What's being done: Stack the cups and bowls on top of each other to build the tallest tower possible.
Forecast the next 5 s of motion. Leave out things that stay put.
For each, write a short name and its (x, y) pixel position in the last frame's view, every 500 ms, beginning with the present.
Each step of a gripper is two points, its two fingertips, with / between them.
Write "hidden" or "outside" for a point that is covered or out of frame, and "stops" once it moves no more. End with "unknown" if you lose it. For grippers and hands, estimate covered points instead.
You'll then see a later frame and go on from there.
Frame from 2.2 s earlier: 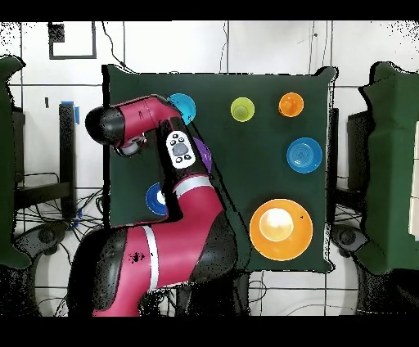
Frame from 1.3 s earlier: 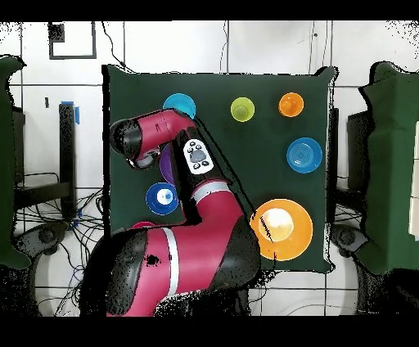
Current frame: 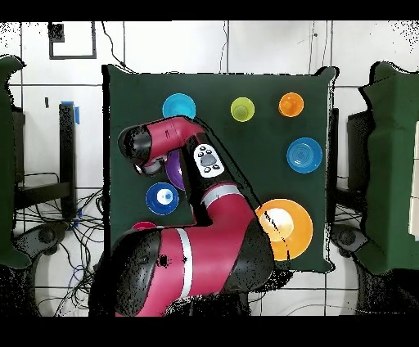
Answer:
gripper: (150, 171)/(161, 166) (150, 173)/(160, 168) (147, 185)/(157, 179) (146, 180)/(157, 173) (145, 180)/(156, 173) (142, 177)/(153, 171) (139, 176)/(150, 170) (138, 176)/(149, 170) (138, 176)/(149, 170) (138, 175)/(149, 169) (137, 163)/(148, 157)

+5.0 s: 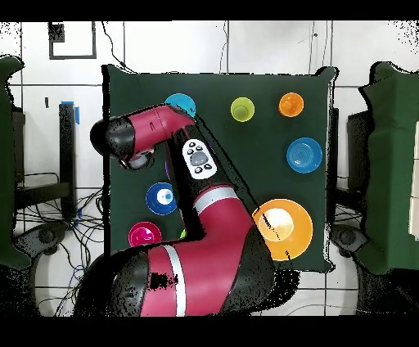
gripper: (137, 165)/(148, 159) (139, 145)/(151, 140) (149, 143)/(160, 138) (162, 149)/(174, 144) (159, 158)/(170, 153) (155, 167)/(166, 160) (155, 163)/(166, 156) (155, 159)/(166, 153) (157, 159)/(168, 153) (162, 157)/(173, 151) (162, 158)/(173, 153)

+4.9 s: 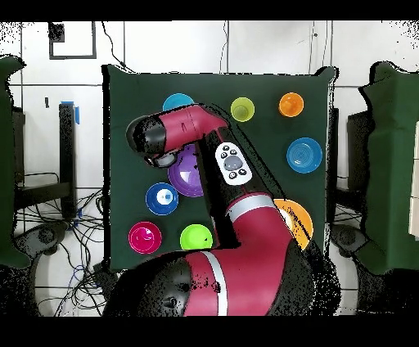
purple bowl: (194, 170) (194, 170) (194, 170) (194, 170) (194, 164) (193, 163) (191, 158) (186, 152) (179, 151) (176, 154) (178, 155)
gripper: (162, 158)/(173, 153) (162, 160)/(173, 154) (162, 164)/(173, 158) (162, 167)/(173, 162) (167, 165)/(167, 165) (166, 165)/(166, 165) (164, 164)/(164, 164) (160, 160)/(160, 160) (149, 164)/(149, 164) (148, 167)/(148, 167) (152, 169)/(152, 169)

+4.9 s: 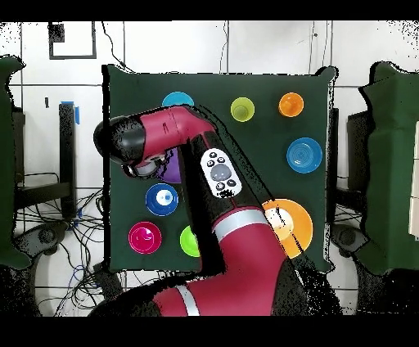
purple bowl: (178, 155) (179, 157) (179, 158) (183, 161) (188, 162) (190, 163) (189, 165) (180, 167) (169, 174) (168, 177) (166, 191)
gripper: (151, 168)/(151, 168) (152, 171)/(152, 171) (152, 173)/(152, 173) (153, 176)/(153, 176) (158, 177)/(158, 177) (163, 176)/(163, 176) (161, 179)/(161, 179) (154, 181)/(154, 181) (142, 187)/(142, 187) (140, 191)/(140, 191) (139, 205)/(139, 205)

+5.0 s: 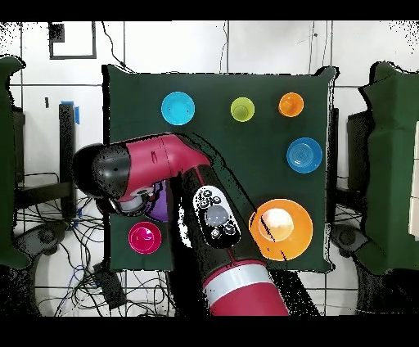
purple bowl: (166, 191) (168, 196) (168, 196) (168, 196) (169, 196) (169, 195) (182, 179) (197, 166) stops
gripper: (139, 205)/(139, 205) (139, 211)/(139, 211) (139, 211)/(139, 211) (140, 211)/(140, 211) (142, 211)/(142, 211) (143, 210)/(143, 210) (136, 213)/(150, 207) (138, 212)/(152, 206) (138, 209)/(152, 204) (131, 191)/(143, 185) (121, 185)/(132, 180)

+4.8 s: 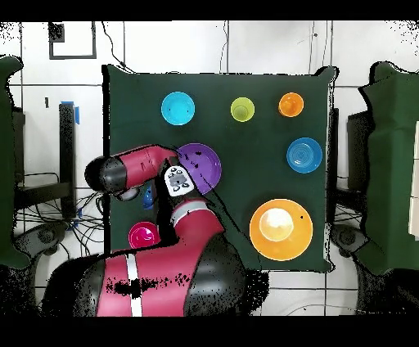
dark blue cup: (158, 196) (164, 204) (165, 205) hidden hidden hidden hidden (166, 205) stops
gripper: (125, 188)/(136, 183) (121, 184)/(132, 180) (121, 183)/(132, 179) (122, 184)/(133, 180) (128, 188)/(140, 185) (134, 185)/(146, 182) (138, 191)/(150, 187) (140, 191)/(152, 188) (140, 191)/(152, 188) stops

